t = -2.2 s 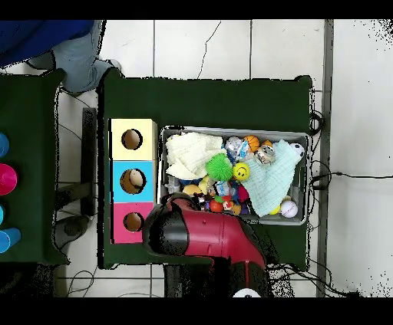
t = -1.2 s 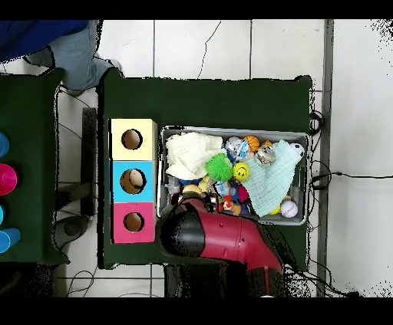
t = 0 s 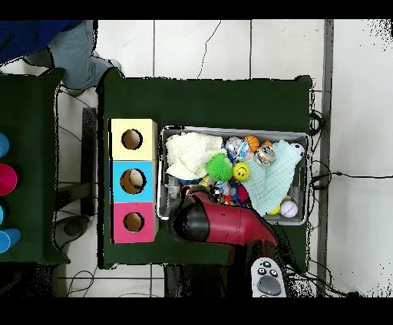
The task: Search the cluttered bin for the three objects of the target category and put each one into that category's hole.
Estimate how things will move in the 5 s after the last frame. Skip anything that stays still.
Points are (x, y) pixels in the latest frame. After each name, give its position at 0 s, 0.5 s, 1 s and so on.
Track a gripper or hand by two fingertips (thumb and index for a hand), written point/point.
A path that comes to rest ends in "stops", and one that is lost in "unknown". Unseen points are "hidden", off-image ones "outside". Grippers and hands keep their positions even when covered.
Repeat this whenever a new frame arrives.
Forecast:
small crumpled foil wrapper: (222, 188) (223, 188) (225, 189) (226, 186) (227, 179) (227, 176) (224, 180) (220, 184) (218, 183) hidden (212, 186)
translucent blue cup: (2, 145) (2, 145) (2, 145) (2, 145) (2, 145) (2, 145) (2, 145) (2, 145) (2, 145) (2, 146) (6, 156)
gripper: (201, 185)/(214, 184) (211, 188)/(223, 188) (214, 193)/(226, 193) (214, 193)/(225, 193) (216, 183)/(228, 183) (213, 175)/(225, 174) (208, 184)/(220, 186) (211, 185)/(211, 185) (210, 168)/(210, 168) (208, 172)/(208, 172) (195, 189)/(207, 189)

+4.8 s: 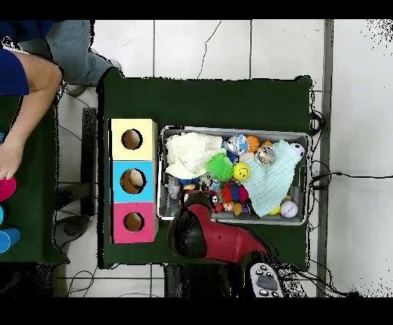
small crumpled foil wrapper: (212, 186) (212, 186) (212, 186) (212, 186) (212, 186) (214, 185) (212, 185) hidden (202, 184) (196, 174) (182, 164)
pink plastic cup: (4, 185) (5, 174) hidden hidden hidden hidden hidden hidden hidden hidden hidden
translucent blue cup: (2, 146) (9, 164) (9, 164) (9, 164) (9, 164) (9, 164) (9, 164) hidden hidden hidden hidden
light blue plastic cup: (1, 215) (1, 215) (1, 215) (1, 215) (1, 215) (1, 215) hidden (2, 167) (4, 142) stops
human hand: (0, 174)/(1, 181) (0, 164)/(1, 170) outside outside outside outside (0, 189)/(0, 197) (0, 158)/(3, 183) (4, 161)/(11, 178) (0, 173)/(3, 191) (0, 147)/(4, 163)
gripper: (202, 184)/(205, 185) (190, 193)/(203, 193) (193, 194)/(205, 194) (201, 185)/(213, 185) (213, 179)/(225, 180) (213, 181)/(225, 181) (214, 180)/(218, 180) (210, 181)/(214, 181) (198, 184)/(202, 183) (197, 175)/(202, 174) (182, 164)/(187, 164)

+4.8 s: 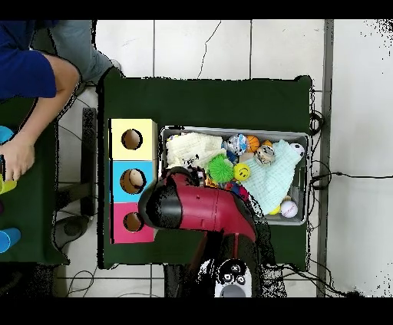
small crumpled foil wrapper: (192, 166) (168, 161) (150, 164) (131, 166) (118, 163) (116, 164) (122, 170) (129, 174) (134, 179) stops
human hand: (0, 161)/(7, 181) (0, 128)/(0, 136) outside outside outside outside outside outside outside outside outside
gripper: (190, 167)/(195, 166) (171, 163)/(176, 163) (152, 166)/(157, 165) (134, 168)/(138, 168) (119, 167)/(123, 167) (118, 167)/(123, 167) (121, 176)/(124, 175) (129, 178)/(130, 178) (129, 180)/(142, 179) (131, 183)/(144, 181) (136, 196)/(149, 195)

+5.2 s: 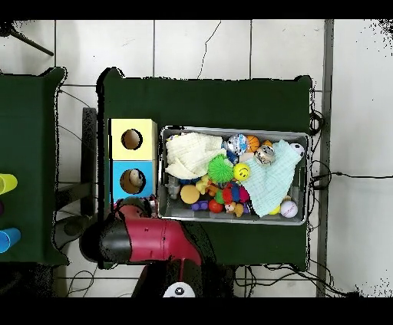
gripper: (140, 196)/(153, 194) (161, 176)/(174, 175) (189, 169)/(202, 170) (207, 168)/(220, 169) (210, 159)/(223, 159) (212, 151)/(224, 151) (214, 148)/(226, 148) (218, 153)/(230, 152) (227, 152)/(239, 152) (236, 155)/(249, 156) (237, 155)/(249, 155)

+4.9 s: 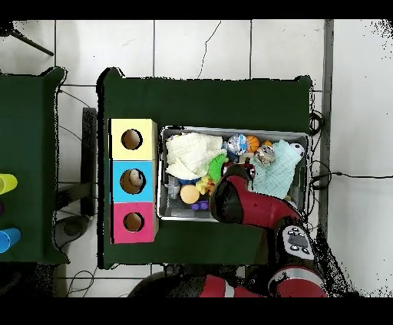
silver and blue foil wrapper: (237, 144) (237, 144) (237, 144) (236, 143) (236, 143) (235, 143) (230, 141) (209, 131) (197, 125) (206, 132) (201, 171)
gripper: (238, 156)/(249, 157) (236, 152)/(247, 153) (234, 152)/(246, 152) (235, 151)/(246, 151) (234, 151)/(246, 151) (237, 152)/(242, 151) (235, 152)/(240, 151) (218, 139)/(218, 139) (197, 130)/(197, 130) (212, 138)/(212, 138) (207, 172)/(207, 172)

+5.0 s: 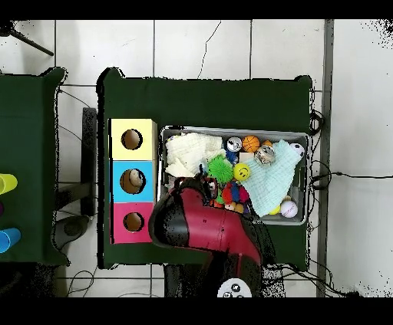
silver and blue foil wrapper: (201, 171) (186, 183) (155, 189) (133, 194) (130, 195) (134, 191) (136, 184) (135, 182) stops
gripper: (207, 172)/(207, 172) (189, 188)/(189, 188) (160, 191)/(160, 191) (132, 202)/(132, 202) (131, 201)/(131, 201) (136, 199)/(136, 199) (136, 201)/(136, 201) (130, 199)/(130, 199) (127, 190)/(127, 190) (138, 182)/(138, 182) (147, 173)/(147, 173)

